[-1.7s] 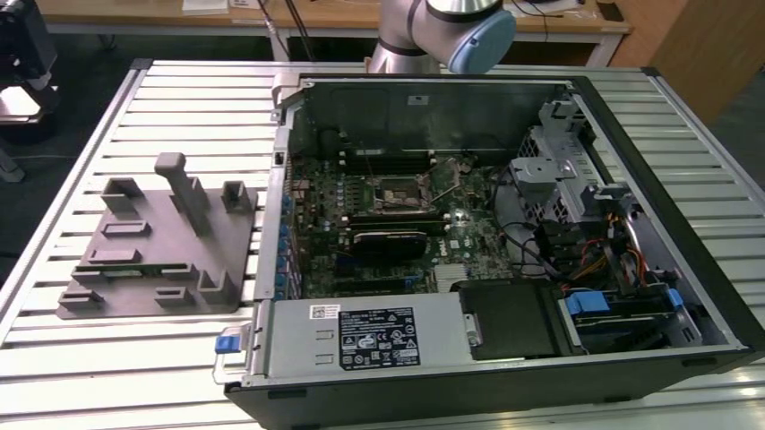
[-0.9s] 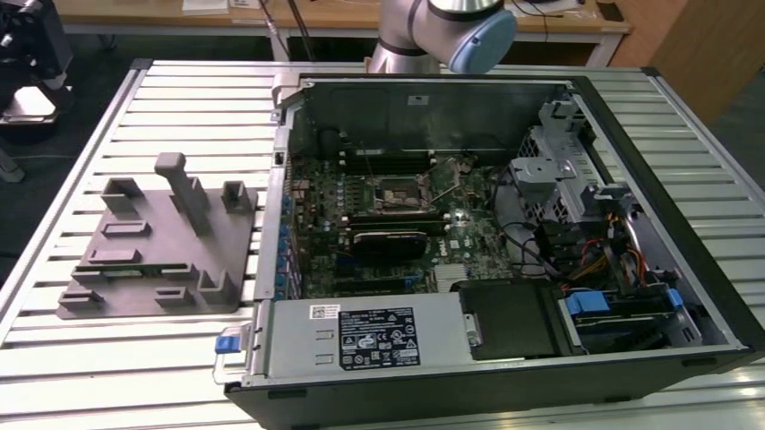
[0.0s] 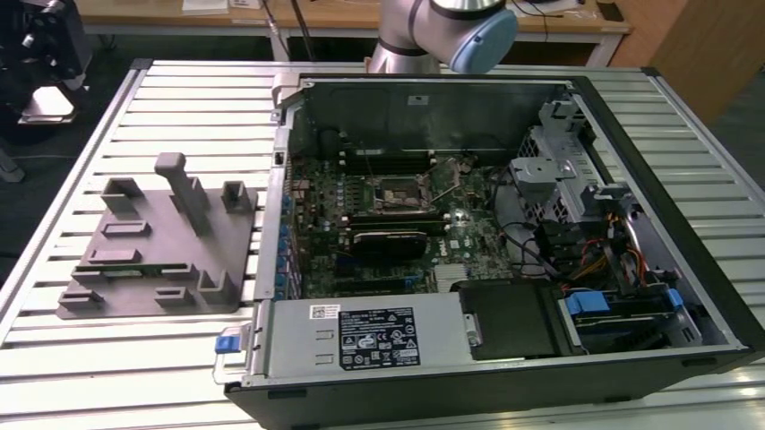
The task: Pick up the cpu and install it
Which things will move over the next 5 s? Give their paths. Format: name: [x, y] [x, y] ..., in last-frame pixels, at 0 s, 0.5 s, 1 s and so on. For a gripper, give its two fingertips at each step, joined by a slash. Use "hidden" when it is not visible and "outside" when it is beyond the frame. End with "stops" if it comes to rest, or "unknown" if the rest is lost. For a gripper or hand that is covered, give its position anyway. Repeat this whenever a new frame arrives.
silver square CPU: [49, 103] [57, 103] [66, 103] [75, 103] [85, 103] [93, 103] [102, 103] [111, 103] [121, 103] [129, 103] [142, 103]
gripper: [87, 117]/[40, 119] [96, 117]/[49, 119] [105, 117]/[58, 119] [113, 117]/[66, 119] [121, 117]/[74, 119] [129, 117]/[83, 119] [138, 117]/[92, 119] [146, 117]/[100, 118] [155, 116]/[109, 118] [164, 116]/[118, 118] [175, 116]/[129, 118]

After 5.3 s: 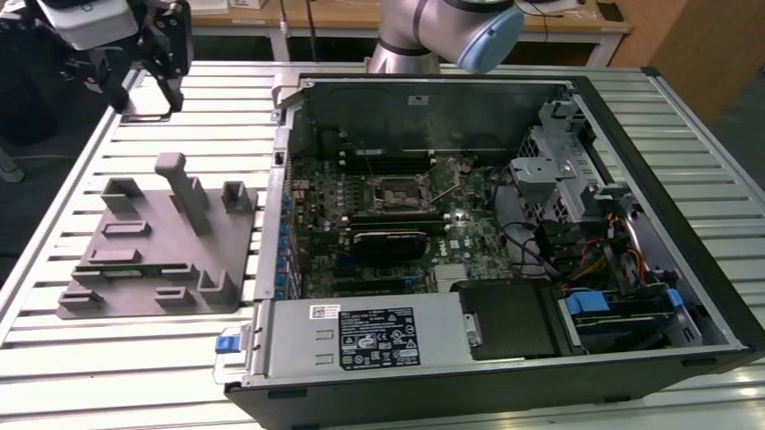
silver square CPU: [147, 103] [159, 103] [171, 102] [183, 102] [195, 102] [207, 102] [219, 102] [231, 102] [243, 102] [255, 102] [267, 102]
gripper: [182, 116]/[136, 118] [193, 116]/[148, 118] [205, 116]/[160, 118] [216, 116]/[172, 118] [228, 116]/[183, 117] [239, 116]/[194, 117] [250, 115]/[205, 117] [260, 115]/[216, 117] [271, 115]/[227, 117] [282, 115]/[239, 117] [294, 115]/[250, 117]

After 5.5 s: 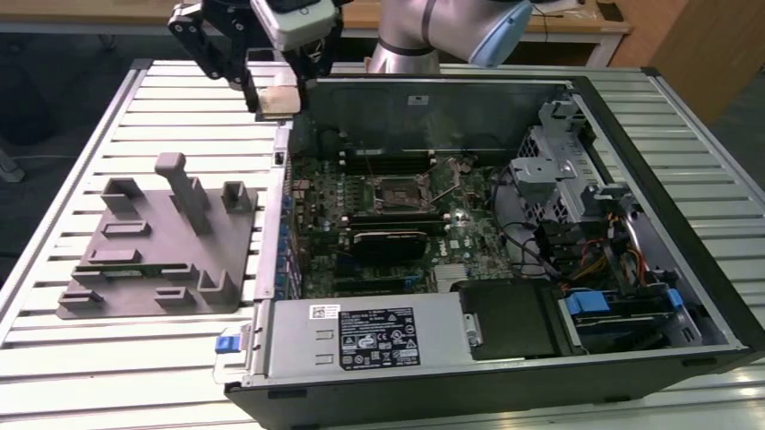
silver square CPU: [279, 102] [291, 101] [303, 101] [315, 101] [328, 100] [343, 100] [358, 100] [370, 102] [378, 104] [384, 109] [388, 115]
gripper: [305, 115]/[261, 117] [316, 115]/[273, 116] [326, 114]/[284, 116] [338, 114]/[296, 116] [351, 114]/[309, 116] [365, 114]/[322, 116] [380, 114]/[338, 116] [394, 114]/[353, 116] [401, 117]/[360, 119] [405, 122]/[364, 123] [408, 127]/[369, 128]

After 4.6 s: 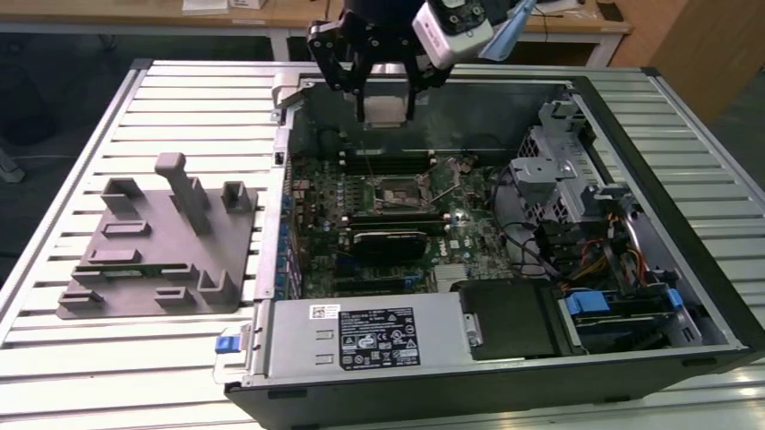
silver square CPU: [385, 110] [389, 116] [394, 121] [398, 127] [402, 133] [406, 139] [408, 145] [409, 150] [408, 155] [407, 161] [407, 166]
gripper: [405, 123]/[365, 124] [409, 128]/[370, 130] [413, 133]/[374, 135] [417, 138]/[378, 140] [420, 144]/[382, 145] [424, 149]/[387, 151] [426, 155]/[389, 156] [426, 160]/[390, 162] [425, 165]/[390, 167] [425, 170]/[390, 172] [424, 175]/[389, 177]

